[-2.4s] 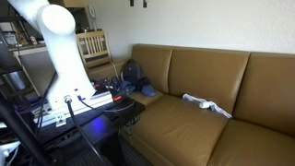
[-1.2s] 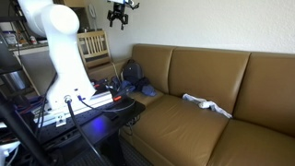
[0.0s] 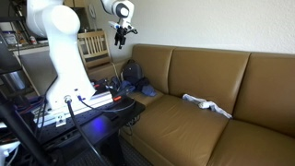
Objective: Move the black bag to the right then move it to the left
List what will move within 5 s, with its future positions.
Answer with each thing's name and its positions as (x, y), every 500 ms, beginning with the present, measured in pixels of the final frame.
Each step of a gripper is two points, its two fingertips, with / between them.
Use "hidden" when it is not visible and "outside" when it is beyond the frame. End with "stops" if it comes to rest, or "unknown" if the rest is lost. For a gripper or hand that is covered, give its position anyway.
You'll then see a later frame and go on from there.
gripper: (121, 49)/(117, 45) (123, 54)/(123, 51) (126, 56)/(127, 52) (127, 57)/(130, 53) (129, 59)/(134, 55) (128, 59)/(134, 56) (129, 59)/(136, 56) (128, 61)/(133, 57) (128, 62)/(131, 56) (132, 62)/(133, 55) (133, 61)/(134, 55)

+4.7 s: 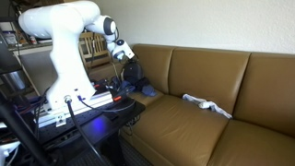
black bag: (132, 72) (132, 72) (132, 72) (132, 72) (133, 70) (136, 64) (139, 58) (145, 58) (153, 61) (159, 69) (162, 77)
gripper: (133, 62)/(133, 55) (133, 59)/(133, 52) (135, 60)/(135, 54) (137, 61)/(137, 58) (137, 60)/(137, 60) (138, 58)/(138, 58) (140, 46)/(140, 46) (150, 41)/(150, 40) (158, 46)/(158, 45) (166, 54)/(167, 54) (171, 65)/(172, 64)

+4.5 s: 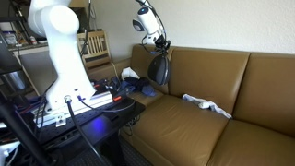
black bag: (159, 70) (162, 77) (164, 85) (167, 88) (167, 88) (165, 87) (165, 86) (165, 86) (165, 86) (168, 86) (168, 86)
gripper: (167, 54)/(167, 54) (171, 66)/(172, 65) (171, 74)/(171, 74) (174, 73)/(175, 73) (172, 76)/(174, 74) (170, 75)/(176, 71) (167, 74)/(175, 70) (164, 74)/(173, 72) (161, 74)/(170, 71) (155, 67)/(164, 64) (152, 49)/(161, 45)

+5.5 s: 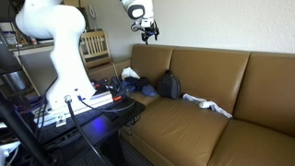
gripper: (148, 44)/(156, 40) (151, 45)/(159, 40) (151, 61)/(159, 57) (154, 64)/(162, 59) (162, 67)/(170, 61) (164, 69)/(172, 63) (166, 71)/(173, 65) (169, 71)/(175, 64) (171, 72)/(177, 65) (173, 72)/(177, 67) (174, 72)/(175, 71)

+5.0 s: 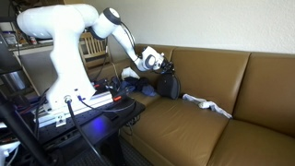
black bag: (168, 86) (166, 82) (163, 76) (155, 60) (137, 57) (128, 61) (127, 63) (129, 60) (128, 63) (126, 67) (127, 69)
gripper: (174, 72)/(175, 71) (174, 72)/(175, 72) (174, 62)/(174, 62) (165, 44)/(165, 44) (140, 44)/(140, 44) (132, 49)/(132, 49) (129, 51)/(129, 50) (131, 47)/(131, 46) (129, 52)/(129, 52) (128, 55)/(128, 55) (132, 57)/(133, 57)

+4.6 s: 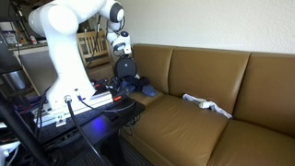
black bag: (126, 68) (127, 70) (129, 71) (130, 72) stops
gripper: (128, 56)/(128, 56) (134, 58)/(134, 57) (134, 60)/(134, 60) (135, 61)/(136, 60) (133, 62)/(135, 59) (132, 60)/(135, 56) (132, 63)/(135, 59) (133, 63)/(135, 57) (131, 59)/(133, 53) (132, 62)/(134, 55) (133, 62)/(135, 55)

